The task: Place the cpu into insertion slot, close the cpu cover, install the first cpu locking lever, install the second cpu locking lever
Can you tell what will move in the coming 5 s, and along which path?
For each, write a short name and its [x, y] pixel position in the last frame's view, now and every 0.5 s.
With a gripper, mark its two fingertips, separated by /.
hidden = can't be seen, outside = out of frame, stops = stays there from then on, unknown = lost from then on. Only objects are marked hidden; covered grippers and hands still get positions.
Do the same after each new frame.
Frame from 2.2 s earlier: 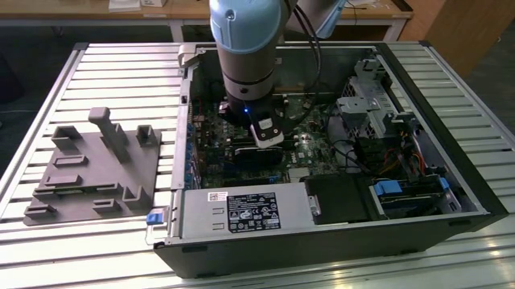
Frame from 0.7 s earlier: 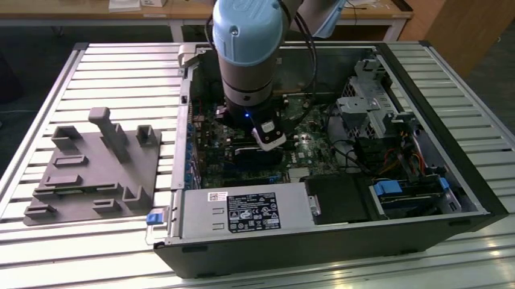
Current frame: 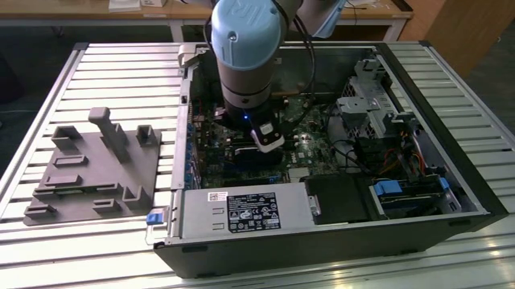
gripper: [250, 137]/[249, 137] [249, 138]/[249, 138] [248, 138]/[248, 138] [248, 138]/[248, 138] [248, 137]/[248, 137] [248, 134]/[248, 134] [248, 132]/[248, 132] [249, 133]/[249, 133] [251, 135]/[251, 135] [257, 134]/[256, 134] [262, 134]/[261, 134]

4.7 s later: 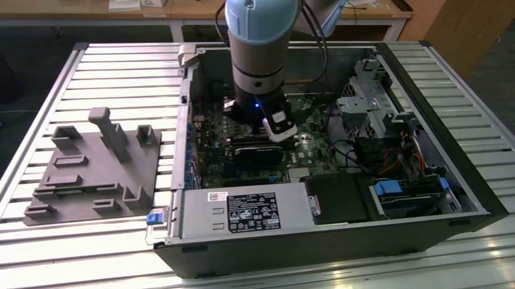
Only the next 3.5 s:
gripper: [259, 134]/[259, 134] [263, 133]/[263, 133] [265, 131]/[264, 131] [266, 130]/[265, 130] [266, 129]/[266, 129] [267, 127]/[267, 127] [269, 124]/[269, 124] [270, 123]/[270, 123]

